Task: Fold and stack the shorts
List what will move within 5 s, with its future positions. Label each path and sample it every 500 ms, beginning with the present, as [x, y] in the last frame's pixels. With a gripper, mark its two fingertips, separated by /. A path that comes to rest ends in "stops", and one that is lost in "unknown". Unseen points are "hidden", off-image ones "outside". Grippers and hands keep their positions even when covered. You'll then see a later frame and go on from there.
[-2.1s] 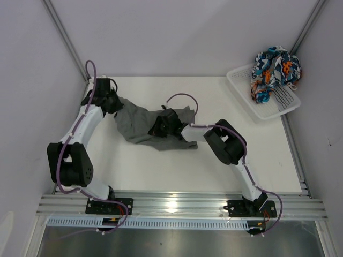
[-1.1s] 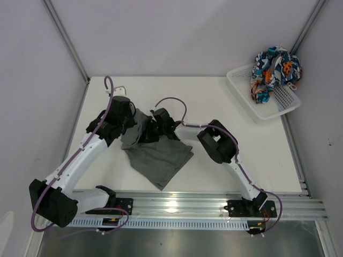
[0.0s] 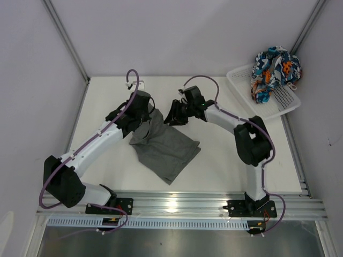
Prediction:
grey shorts: [162, 146] [162, 146] [162, 146] [159, 144] [160, 141] [163, 142] [165, 141] [172, 142] stops
robot's left gripper: [143, 112]/[144, 112] [144, 113]/[144, 113] [144, 114]/[144, 114] [146, 121]/[146, 121] [156, 122]/[156, 122] [163, 125]/[163, 125] [164, 125]/[165, 125] [174, 126]/[175, 126] [185, 134]/[201, 142] [160, 119]/[177, 121] [160, 127]/[174, 128]
robot's right gripper: [165, 123]/[169, 125] [184, 154]/[195, 158] [180, 156]/[187, 161] [179, 143]/[180, 143] [177, 142]/[178, 142] [185, 140]/[192, 141] [194, 139]/[198, 140] [199, 138]/[202, 140] [203, 137]/[207, 139] [203, 133]/[208, 136] [190, 134]/[195, 136]

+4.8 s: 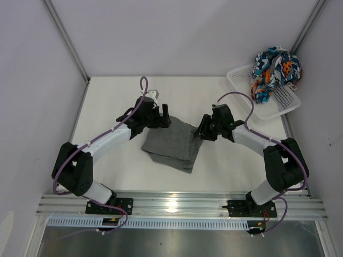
grey shorts: [174, 143] [174, 142] [173, 142] [172, 141] [170, 142] [171, 140] [172, 138] [172, 138] [172, 138] [172, 138] [170, 135]
robot's left gripper: [155, 122]/[170, 122] [165, 133]/[179, 135] [175, 142]/[190, 148] [174, 140]/[189, 144] [178, 150]/[184, 152] [181, 155]/[186, 158] [182, 156]/[187, 159] [155, 122]/[165, 122] [145, 115]/[154, 113] [138, 112]/[148, 109] [137, 113]/[147, 110]
robot's right gripper: [194, 135]/[200, 137] [187, 135]/[195, 138] [186, 131]/[192, 134] [184, 130]/[188, 134] [183, 131]/[184, 132] [183, 126]/[183, 126] [185, 126]/[186, 127] [183, 121]/[195, 128] [170, 149]/[181, 162] [171, 149]/[178, 164] [176, 146]/[176, 147]

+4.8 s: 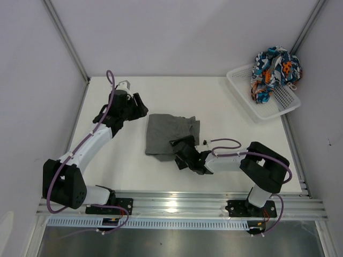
grey shorts: [172, 138] [169, 133] [141, 156] [134, 157] [111, 158] [105, 158] stops
orange and blue patterned shorts: [274, 72] [274, 72] [274, 72] [274, 72] [274, 72] [274, 72] [274, 72] [274, 72] [274, 72] [274, 72] [253, 49]
robot's left gripper: [137, 112]/[147, 110] [136, 113]/[146, 111] [134, 115]/[145, 112] [127, 114]/[140, 109] [113, 111]/[129, 105] [122, 121]/[136, 116] [129, 134]/[142, 130] [129, 143]/[142, 138] [127, 139]/[141, 135] [129, 136]/[142, 132] [127, 135]/[140, 131]
robot's right gripper: [171, 141]/[176, 157] [174, 147]/[174, 147] [169, 163]/[169, 163] [152, 158]/[152, 158] [115, 154]/[129, 152] [164, 125]/[178, 127] [240, 76]/[252, 87] [253, 68]/[265, 78] [264, 77]/[276, 87] [275, 78]/[275, 78] [262, 22]/[262, 22]

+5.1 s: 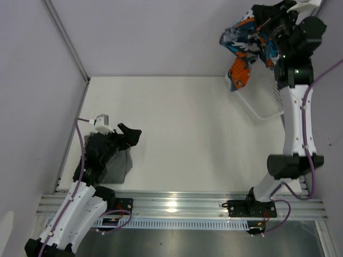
orange and blue patterned shorts: [251, 46] [213, 104] [180, 156] [180, 156] [180, 156] [180, 156] [180, 156] [180, 156] [179, 156] stops
white plastic basket: [262, 91] [262, 91] [262, 91] [263, 91] [267, 92] [268, 103] [270, 100] [271, 96] [272, 93] stops
robot's left gripper: [126, 134]/[140, 130] [123, 134]/[136, 130] [119, 131]/[134, 126] [120, 132]/[135, 127] [121, 132]/[136, 127] [121, 132]/[136, 127] [124, 134]/[139, 129] [124, 131]/[139, 126] [128, 134]/[143, 129] [124, 128]/[140, 122] [123, 129]/[139, 123]
robot's right gripper: [256, 6]/[256, 6] [232, 58]/[232, 58] [213, 96]/[228, 101] [234, 95]/[250, 96] [244, 95]/[246, 95] [245, 94]/[246, 95] [247, 90]/[248, 89] [241, 80]/[255, 78] [187, 134]/[200, 129] [176, 216]/[184, 200] [173, 204]/[177, 199]

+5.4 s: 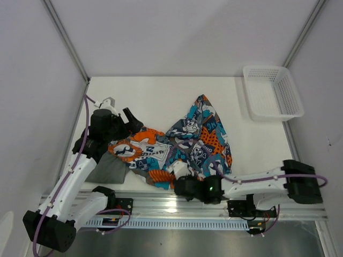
orange and blue patterned shorts: [178, 148] [181, 135] [184, 126] [189, 126] [188, 126] [188, 126] [188, 126] [188, 126] [183, 119] [151, 131] [139, 122]
robot's left gripper: [126, 130]/[142, 124] [138, 123]/[152, 116] [136, 138]/[149, 131] [142, 148]/[155, 140] [138, 158]/[148, 148] [143, 172]/[153, 161] [143, 169]/[149, 161] [145, 160]/[146, 159] [138, 118]/[138, 118] [94, 67]/[94, 67] [59, 33]/[59, 33]
robot's right gripper: [183, 189]/[183, 189] [202, 136]/[202, 136] [210, 136]/[210, 136] [219, 130]/[219, 130] [220, 131]/[220, 131] [220, 130]/[220, 130] [219, 129]/[219, 129] [219, 128]/[219, 128] [209, 133]/[209, 133] [171, 161]/[171, 161] [196, 119]/[196, 119]

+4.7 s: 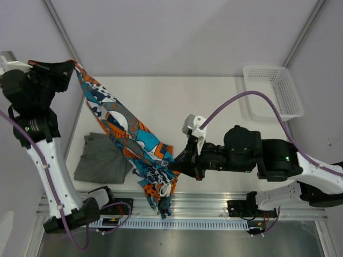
orange and blue patterned shorts: [134, 140] [142, 112] [168, 36] [171, 68] [181, 121] [176, 135] [178, 138] [182, 132] [187, 126] [192, 124] [195, 126]
robot's left gripper: [74, 61]/[74, 61] [79, 40]/[79, 40] outside [121, 87]/[121, 87] [114, 110]/[114, 110] [112, 116]/[112, 116] [124, 99]/[124, 99] [143, 70]/[143, 70] [176, 63]/[176, 63] [195, 68]/[195, 68] [194, 77]/[200, 71]
robot's right gripper: [169, 164]/[169, 164] [207, 88]/[207, 88] [232, 4]/[232, 4] [214, 97]/[214, 97] [205, 139]/[205, 139] [188, 180]/[188, 180] [176, 186]/[176, 186] [190, 165]/[190, 165] [209, 160]/[209, 160] [220, 161]/[220, 161] [228, 160]/[230, 162]

